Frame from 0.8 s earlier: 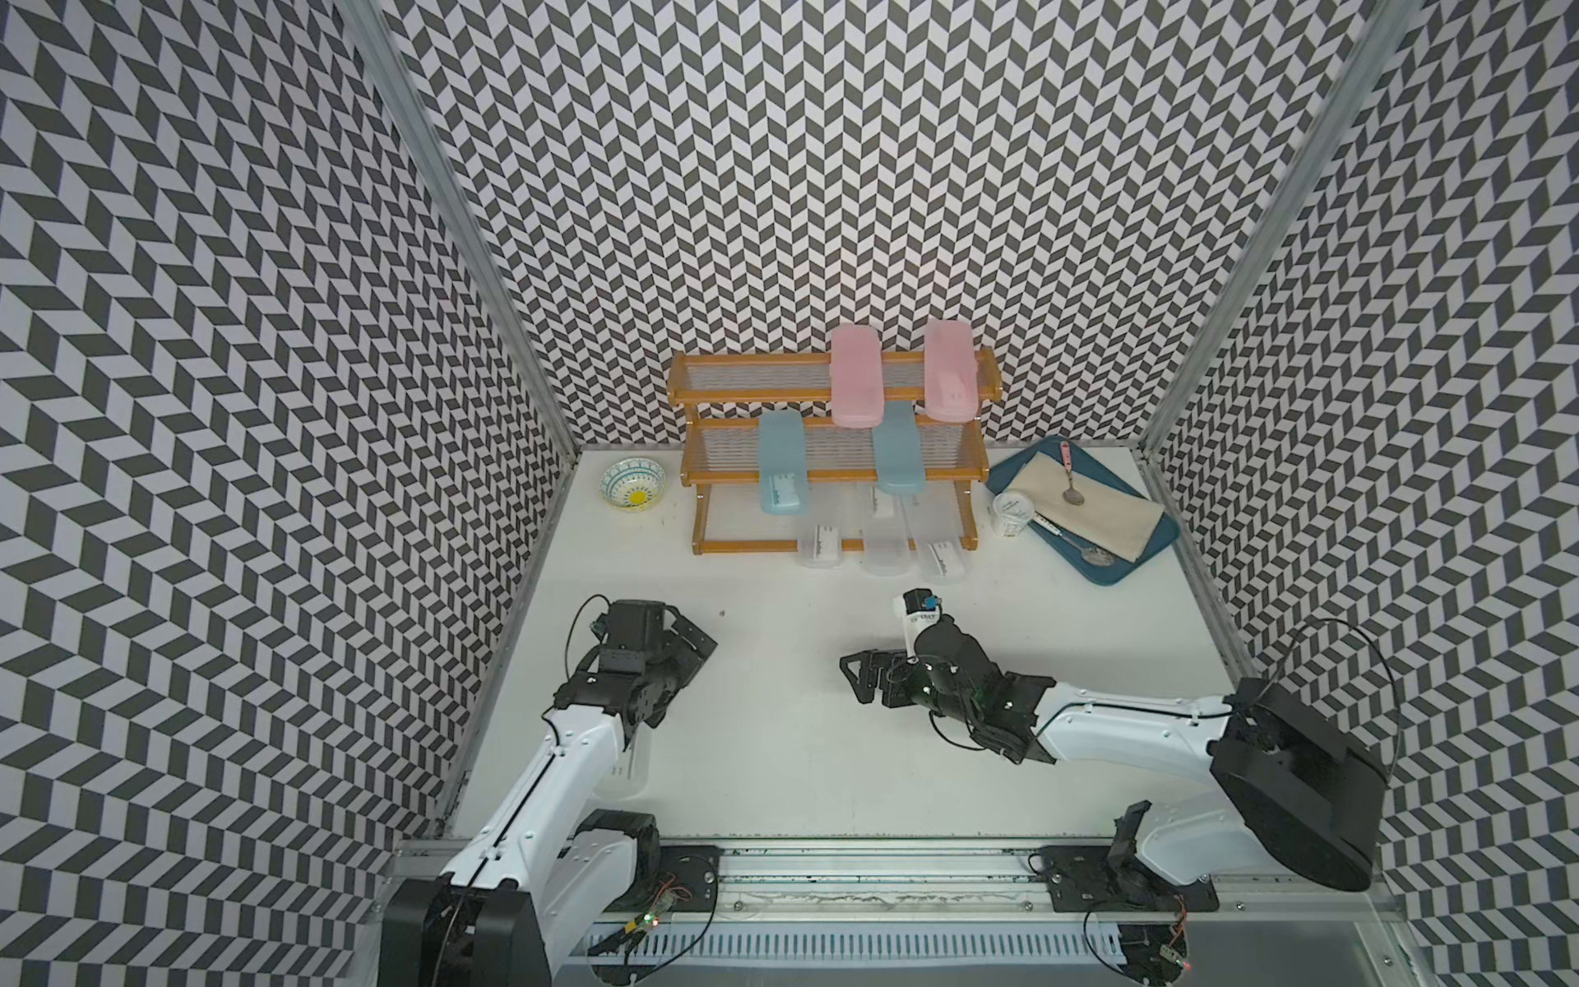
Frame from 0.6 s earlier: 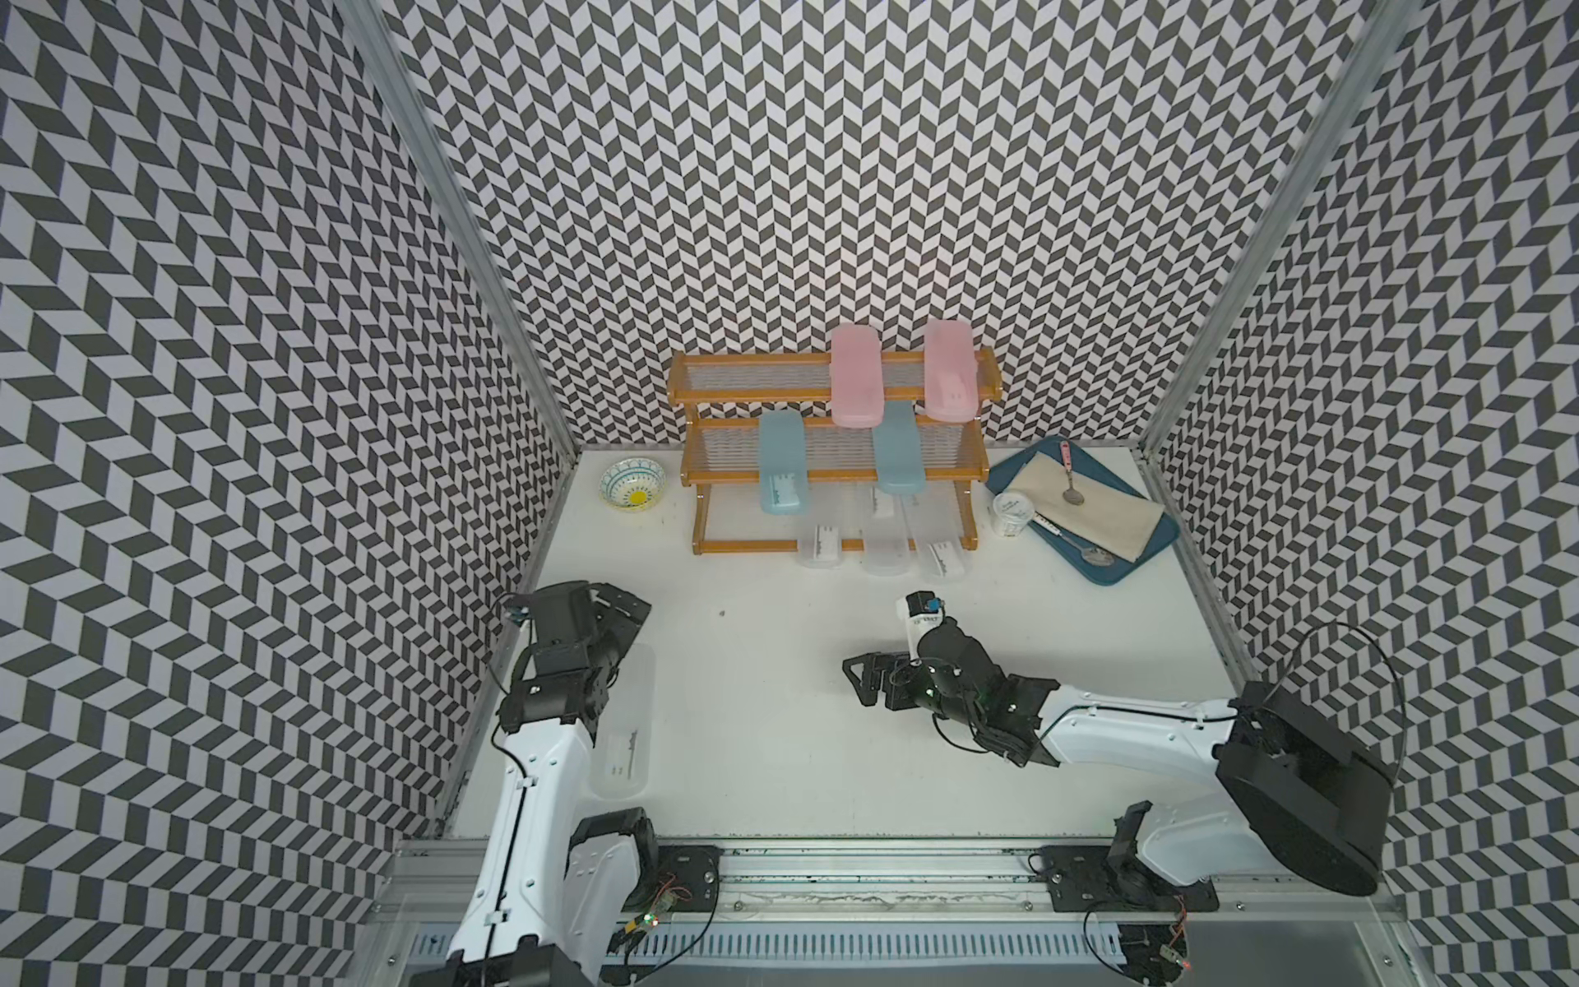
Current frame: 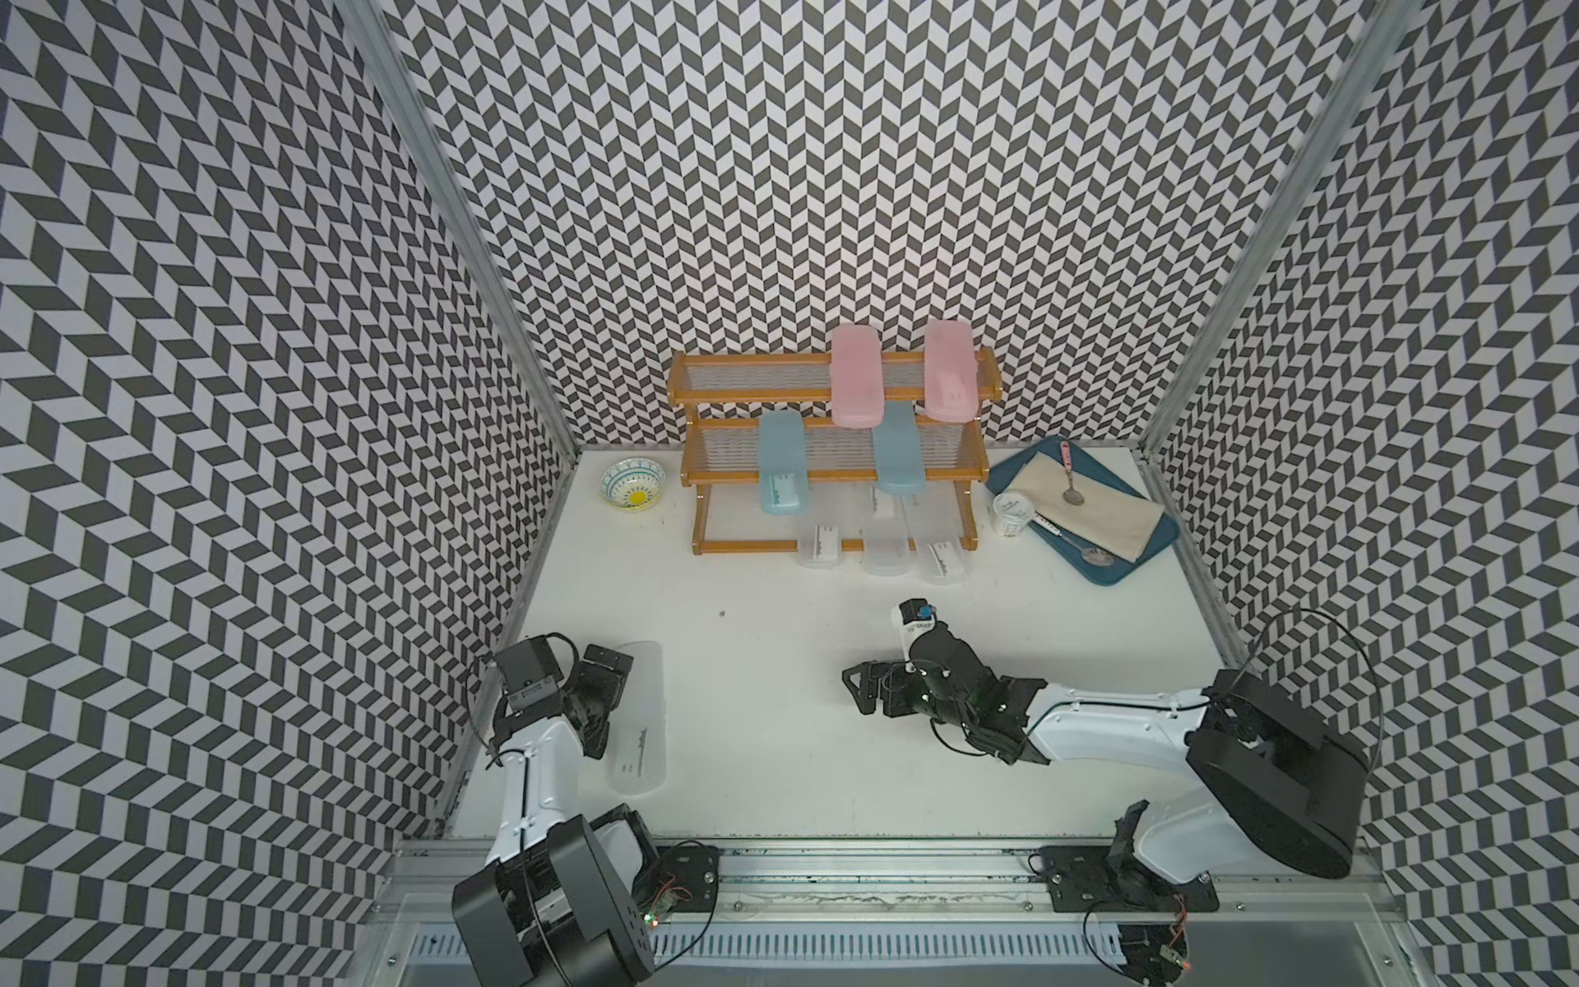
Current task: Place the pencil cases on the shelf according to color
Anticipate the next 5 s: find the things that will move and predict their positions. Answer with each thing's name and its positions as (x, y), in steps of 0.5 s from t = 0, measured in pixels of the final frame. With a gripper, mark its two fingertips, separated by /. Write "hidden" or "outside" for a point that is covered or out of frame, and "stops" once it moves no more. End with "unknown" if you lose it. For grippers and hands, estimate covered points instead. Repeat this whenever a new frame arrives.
clear pencil case: (636, 716) (713, 698) (713, 693) (713, 693) (709, 693) (719, 691) (748, 684) (760, 630) (750, 575) (742, 530) (738, 523)
robot's left gripper: (608, 722)/(628, 659) (683, 707)/(717, 654) (639, 584)/(697, 551) (594, 571)/(658, 545) (582, 592)/(644, 564) (577, 590)/(639, 560) (575, 588)/(637, 558) (579, 548)/(640, 520) (592, 547)/(647, 520) (605, 546)/(657, 519) (611, 547)/(661, 520)
robot's right gripper: (844, 676)/(893, 670) (848, 677)/(897, 670) (807, 726)/(855, 699) (724, 765)/(777, 726) (703, 775)/(757, 732) (714, 753)/(755, 728) (749, 747)/(792, 725) (763, 689)/(808, 676) (728, 609)/(771, 605) (730, 565)/(769, 567) (717, 557)/(771, 561)

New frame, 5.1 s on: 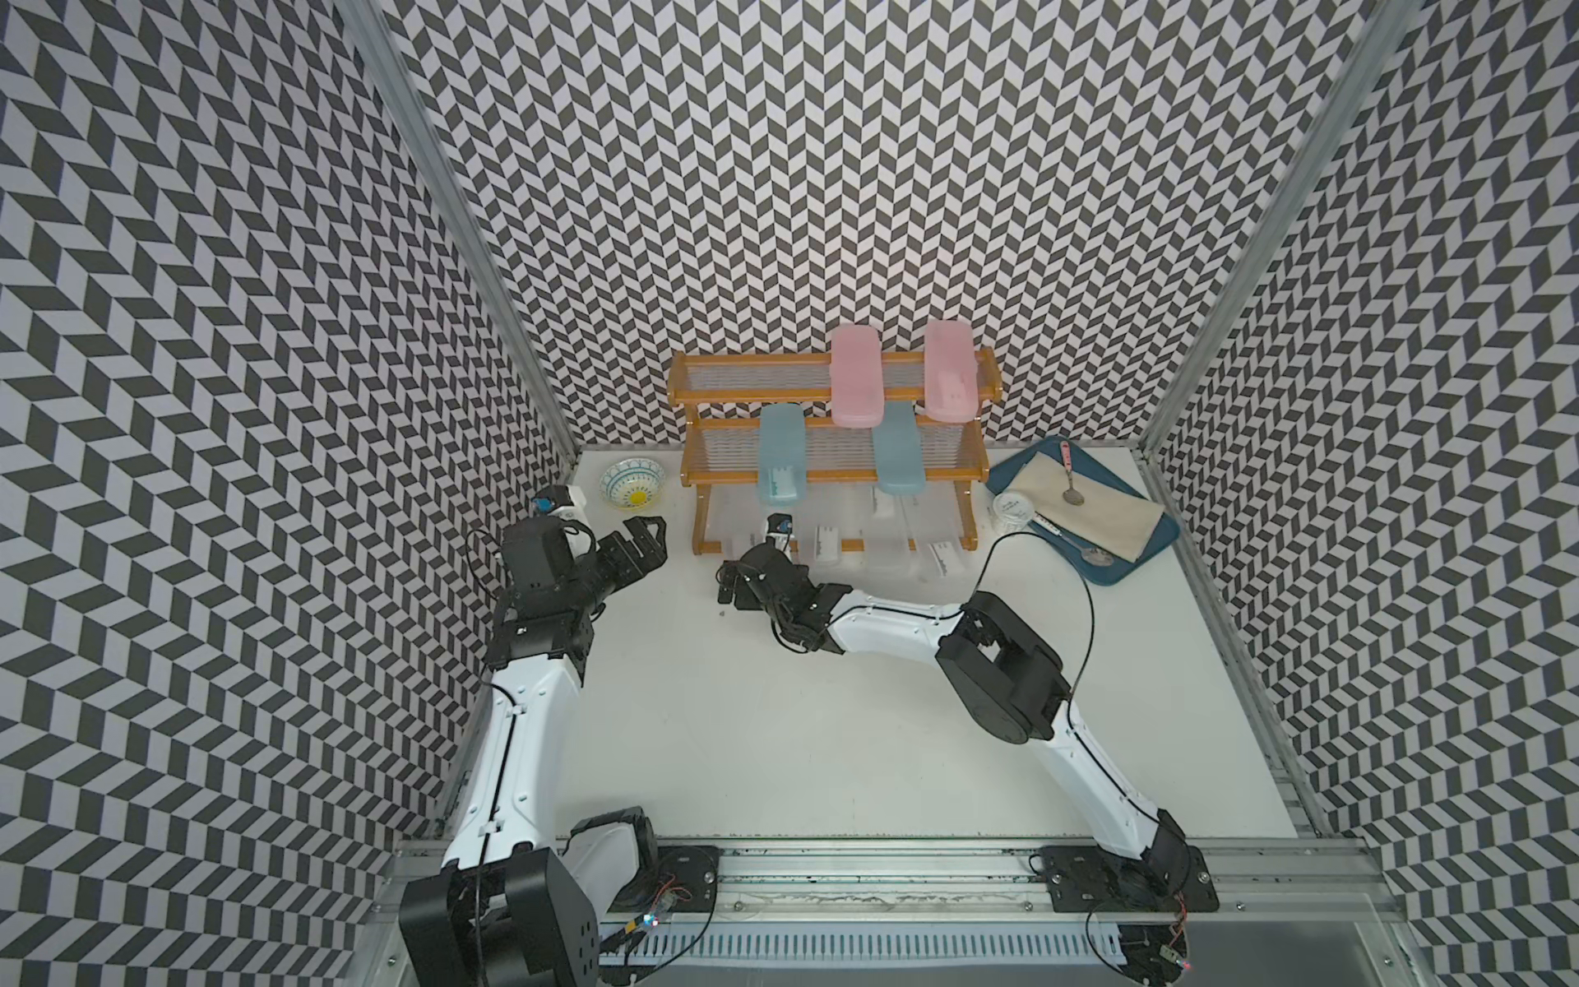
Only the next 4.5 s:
robot's left gripper: (611, 548)/(662, 521) (611, 549)/(662, 522) (620, 550)/(671, 524) (625, 550)/(676, 525) (656, 548)/(717, 538) (645, 575)/(706, 560) (621, 577)/(685, 562) stops
robot's right gripper: (721, 567)/(775, 570) (736, 595)/(773, 593) (728, 577)/(755, 574) (721, 587)/(765, 581) (797, 606)/(854, 598) (959, 578)/(1024, 583) (1046, 540)/(1112, 557) (1074, 561)/(1139, 579) (1054, 557)/(1119, 568) (1054, 557)/(1118, 568)

